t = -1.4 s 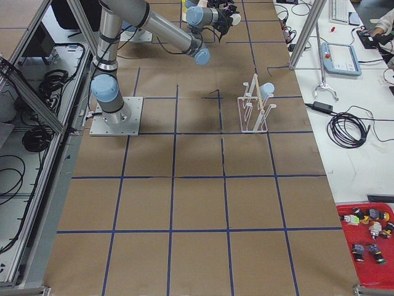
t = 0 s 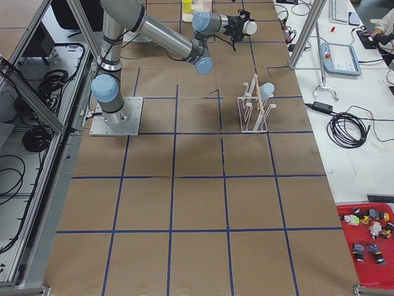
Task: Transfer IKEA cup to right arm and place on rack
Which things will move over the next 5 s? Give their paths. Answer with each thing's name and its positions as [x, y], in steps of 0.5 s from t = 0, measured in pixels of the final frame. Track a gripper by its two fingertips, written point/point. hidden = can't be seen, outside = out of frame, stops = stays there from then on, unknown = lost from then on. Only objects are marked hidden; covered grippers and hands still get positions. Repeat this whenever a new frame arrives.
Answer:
white cup: [249, 28] [258, 43] [267, 59] [280, 78] [284, 92] [282, 97] [278, 100] [274, 103] [273, 107] [271, 111] [271, 111]
robot's left gripper: outside/[236, 1] outside/[246, 4] outside/[239, 4] outside outside outside stops
robot's right gripper: [254, 22]/[250, 35] [261, 28]/[260, 42] [271, 51]/[273, 62] [283, 71]/[287, 80] [289, 86]/[293, 95] [287, 90]/[291, 98] [281, 93]/[285, 101] [277, 95]/[281, 104] [276, 93]/[280, 105] [271, 94]/[276, 107] [262, 83]/[266, 98]

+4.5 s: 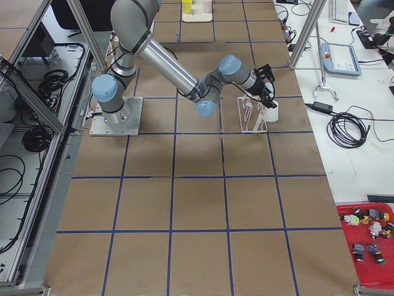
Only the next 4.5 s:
robot's right gripper: [271, 94]/[275, 107] [261, 83]/[265, 97] [253, 70]/[256, 84] [227, 36]/[228, 48] [219, 31]/[221, 43] [209, 34]/[210, 46] stops

